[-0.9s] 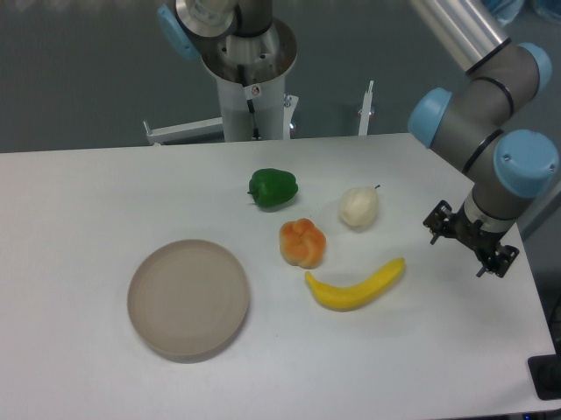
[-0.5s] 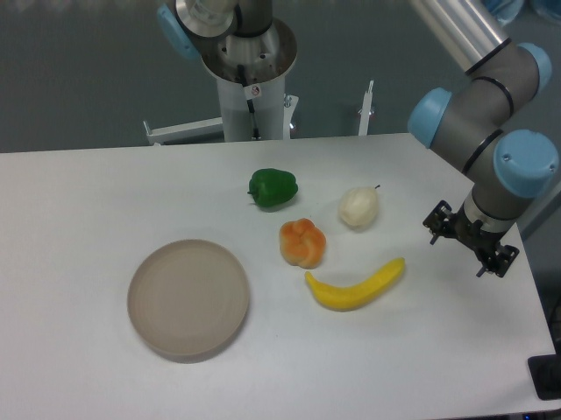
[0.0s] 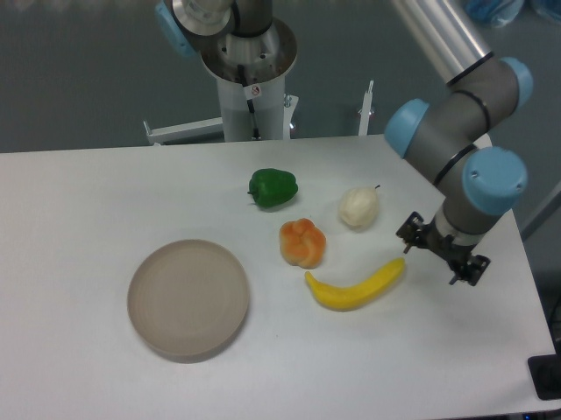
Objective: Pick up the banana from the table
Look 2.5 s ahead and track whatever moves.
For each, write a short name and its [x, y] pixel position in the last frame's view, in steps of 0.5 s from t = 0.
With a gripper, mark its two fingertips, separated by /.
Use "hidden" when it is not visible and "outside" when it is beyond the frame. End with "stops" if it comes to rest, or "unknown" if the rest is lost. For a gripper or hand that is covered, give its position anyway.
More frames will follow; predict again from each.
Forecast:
yellow banana: [356, 290] [356, 290] [355, 294] [354, 308] [380, 294] [415, 270]
gripper: [451, 279]/[409, 252] [405, 289]/[367, 260] [396, 303]/[362, 280] [385, 297]/[373, 289] [412, 278]/[401, 271] [459, 257]/[449, 251]

